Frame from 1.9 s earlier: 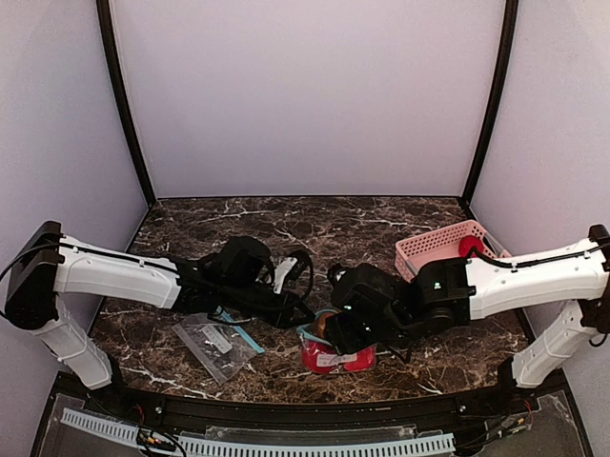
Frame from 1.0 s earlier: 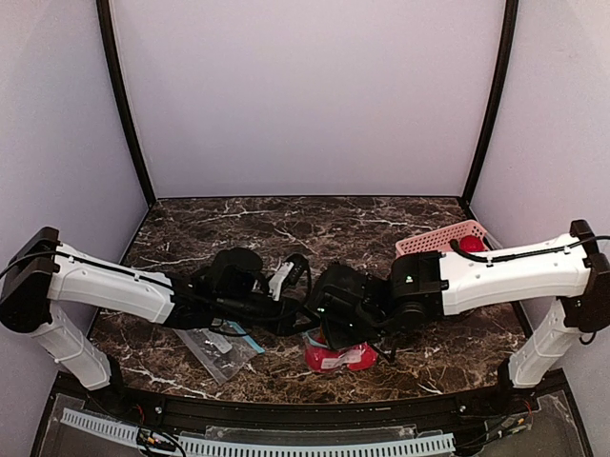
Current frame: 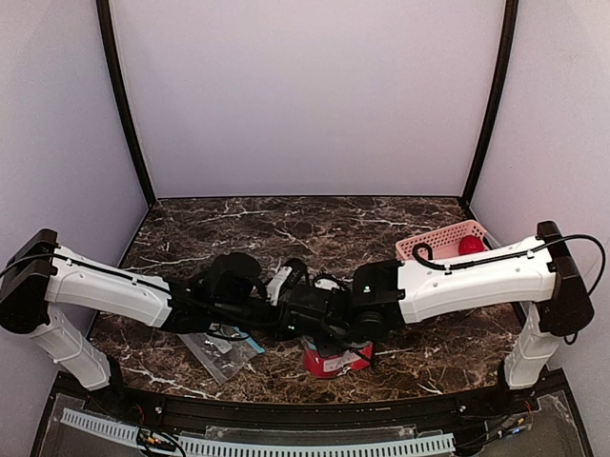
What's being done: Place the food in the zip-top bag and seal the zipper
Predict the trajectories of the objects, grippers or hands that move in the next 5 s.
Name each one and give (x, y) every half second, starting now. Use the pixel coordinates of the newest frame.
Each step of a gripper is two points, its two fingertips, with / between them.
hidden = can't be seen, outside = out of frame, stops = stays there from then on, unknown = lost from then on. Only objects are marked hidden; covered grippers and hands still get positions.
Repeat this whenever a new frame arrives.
clear zip-top bag with blue zipper: (335, 348) (337, 353) (338, 357) (338, 359) (335, 354) (336, 351) (333, 358) (330, 360) (328, 362) (322, 352) (322, 349)
brown potato: hidden hidden hidden (336, 340) (342, 343) (340, 340) (333, 344) (328, 346) (323, 346) (324, 342) (325, 340)
red round fruit: (321, 360) (324, 365) (327, 369) (327, 372) (319, 363) (316, 357) (317, 370) (318, 373) (319, 375) (307, 357) (302, 356)
red round fruit: (356, 354) (356, 354) (356, 353) (356, 353) (356, 355) (356, 355) (353, 354) (349, 352) (345, 351) (339, 357) (341, 359)
left gripper: (314, 327)/(311, 330) (317, 332)/(314, 336) (320, 337)/(317, 341) (324, 340)/(321, 345) (327, 337)/(324, 342) (326, 331)/(323, 335) (321, 340)/(318, 345) (315, 342)/(312, 346) (309, 343)/(306, 347) (308, 328)/(305, 333) (310, 328)/(307, 332)
right gripper: (317, 348)/(336, 353) (322, 346)/(340, 351) (328, 343)/(344, 349) (333, 339)/(348, 346) (339, 331)/(357, 336) (338, 335)/(355, 341) (330, 341)/(345, 346) (324, 342)/(339, 347) (317, 344)/(333, 348) (333, 351)/(348, 366) (356, 347)/(367, 362)

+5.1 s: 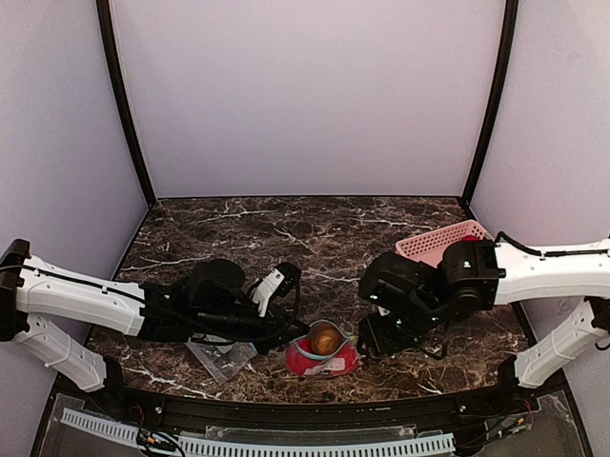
clear zip-top bag with blue zipper: (322, 349) (322, 350) (314, 352) (307, 356) (307, 354) (310, 352) (313, 350) (314, 349) (313, 348) (313, 348) (319, 355)
brown potato: (325, 340) (324, 343) (317, 343) (311, 344) (307, 345) (308, 344) (311, 341) (314, 338) (309, 335) (305, 333) (313, 341)
red round fruit: (302, 357) (302, 358) (295, 361) (290, 366) (298, 368) (302, 367) (301, 367) (302, 367) (303, 366) (304, 367) (312, 373)
red round fruit: (342, 359) (343, 360) (335, 361) (327, 360) (323, 357) (327, 355) (334, 355) (342, 355) (343, 353) (344, 351) (349, 357)
left gripper: (310, 328)/(307, 332) (308, 329)/(305, 333) (306, 332)/(303, 336) (300, 337)/(298, 341) (295, 333)/(291, 337) (296, 332)/(292, 337) (301, 336)/(298, 340) (304, 340)/(301, 345) (303, 340)/(300, 345) (300, 341)/(297, 346) (299, 344)/(296, 348)
right gripper: (359, 346)/(370, 360) (338, 337)/(346, 347) (333, 341)/(339, 351) (327, 344)/(332, 353) (323, 337)/(327, 347) (322, 334)/(326, 345) (323, 337)/(328, 348) (324, 339)/(329, 350) (317, 336)/(323, 348) (310, 334)/(317, 347) (308, 338)/(319, 350)

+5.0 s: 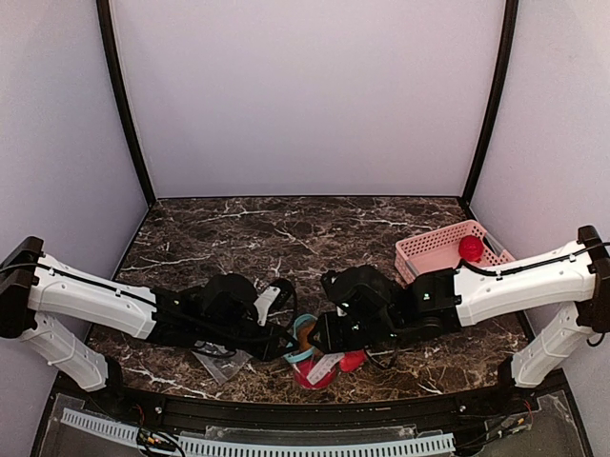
clear zip-top bag with blue zipper: (319, 355) (324, 356) (325, 357) (325, 356) (326, 356) (326, 356) (327, 356) (328, 356) (332, 358) (330, 364) (330, 364)
brown potato: (313, 341) (319, 344) (321, 345) (325, 348) (331, 350) (335, 351) (339, 352) (342, 353) (348, 354) (347, 360) (348, 361)
red round fruit: (349, 357) (349, 363) (347, 365) (347, 367) (348, 368) (349, 370) (350, 370) (352, 371) (357, 373) (352, 379) (352, 380)
right gripper: (308, 338)/(319, 350) (316, 329)/(334, 347) (314, 332)/(332, 348) (310, 337)/(327, 352) (311, 341)/(328, 355) (316, 344)/(334, 354) (319, 346)/(338, 353) (323, 344)/(342, 352) (329, 344)/(347, 351) (332, 350)/(349, 356) (332, 350)/(349, 357)

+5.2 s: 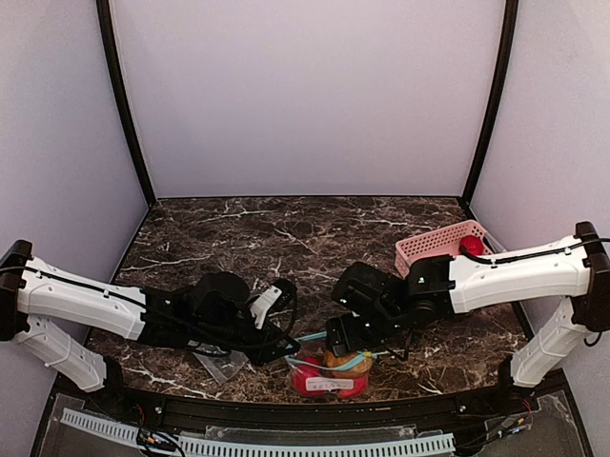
clear zip-top bag with blue zipper: (330, 365) (333, 367) (333, 367) (332, 367) (332, 368) (332, 366) (332, 360) (333, 349) (331, 345) stops
brown potato: (348, 362) (344, 359) (343, 360) (342, 360) (340, 360) (338, 358) (334, 349) (332, 337) (331, 332) (334, 335) (338, 339)
red round fruit: (309, 376) (314, 376) (314, 376) (314, 377) (314, 379) (315, 379) (316, 374) (315, 362) (316, 357) (313, 349) (310, 341)
red round fruit: (352, 381) (357, 380) (357, 380) (357, 380) (356, 380) (357, 378) (355, 371) (354, 360) (352, 357) (339, 361) (326, 365)
left gripper: (300, 347)/(297, 350) (309, 351)/(307, 354) (311, 351)/(308, 355) (311, 352)/(308, 356) (312, 353)/(309, 357) (314, 352)/(310, 357) (315, 345)/(310, 352) (313, 338)/(308, 344) (310, 336)/(306, 342) (307, 319)/(304, 325) (304, 302)/(301, 307)
right gripper: (332, 350)/(349, 357) (339, 341)/(350, 350) (354, 352)/(359, 358) (343, 356)/(349, 362) (332, 359)/(339, 365) (333, 352)/(340, 359) (339, 345)/(350, 355) (346, 333)/(362, 347) (352, 325)/(367, 339) (357, 323)/(373, 336) (362, 320)/(378, 333)

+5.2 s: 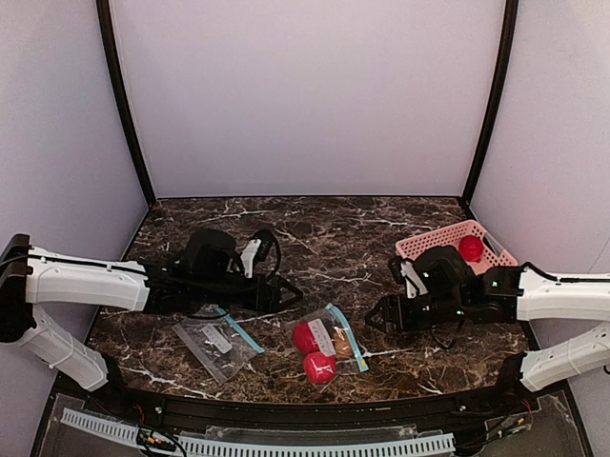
clear zip-top bag with blue zipper: (327, 344) (327, 344) (324, 347) (323, 349) (322, 351) (322, 353) (320, 356) (318, 358) (313, 359) stops
brown potato: (339, 341) (339, 341) (334, 343) (334, 349) (338, 354) (341, 358) (342, 364) (336, 369) (331, 373) stops
red round fruit: (309, 337) (308, 338) (304, 341) (304, 341) (308, 340) (312, 340) (315, 340) (316, 342) (315, 344) (318, 343) (321, 343)
red round fruit: (319, 368) (319, 368) (316, 369) (314, 370) (311, 371) (307, 372) (303, 371) (298, 368) (292, 368) stops
left gripper: (302, 293)/(299, 299) (295, 325)/(292, 330) (304, 329)/(301, 334) (305, 329)/(302, 334) (304, 328)/(301, 333) (302, 327)/(299, 331) (302, 325)/(300, 330) (305, 325)/(302, 328) (303, 326)/(301, 330) (308, 325)/(305, 329) (315, 323)/(312, 327)
right gripper: (365, 319)/(381, 331) (356, 330)/(370, 341) (344, 319)/(355, 332) (336, 317)/(345, 332) (344, 324)/(356, 338) (353, 331)/(368, 345) (355, 341)/(370, 353) (343, 351)/(355, 361) (335, 360)/(350, 369) (337, 364)/(354, 375) (338, 363)/(339, 379)

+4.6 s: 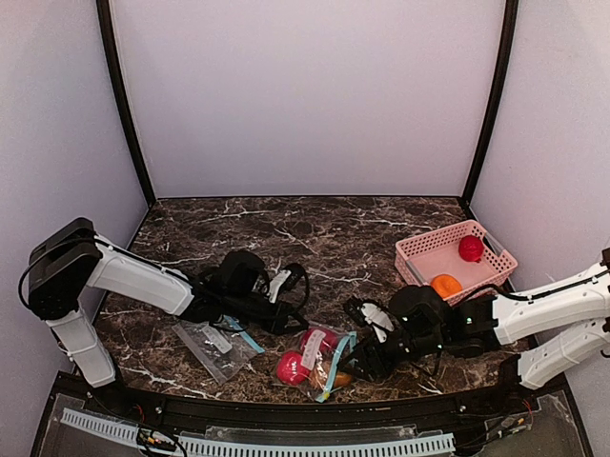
clear zip-top bag with blue zipper: (313, 362) (312, 362) (310, 362) (306, 360) (303, 359) (306, 349) (308, 343) stops
brown potato: (331, 375) (330, 375) (327, 375) (323, 374) (331, 372) (375, 318) (433, 267) (440, 273) (441, 280) stops
red round fruit: (318, 343) (321, 343) (319, 343) (316, 343) (314, 344) (311, 334) (309, 328) stops
red round fruit: (293, 368) (294, 365) (292, 364) (289, 362) (287, 362) (287, 357) stops
left gripper: (309, 325)/(306, 328) (315, 323)/(312, 327) (314, 324)/(312, 327) (314, 323)/(311, 327) (311, 322)/(308, 326) (302, 314)/(298, 318) (291, 297)/(287, 302) (292, 340)/(286, 346) (307, 393)/(301, 399) (325, 408)/(319, 414) (341, 411)/(335, 417)
right gripper: (337, 365)/(355, 377) (336, 363)/(339, 381) (329, 364)/(336, 387) (325, 363)/(331, 386) (337, 361)/(332, 383) (380, 311)/(374, 328) (429, 263)/(429, 277) (432, 262)/(436, 276) (430, 265)/(441, 280) stops

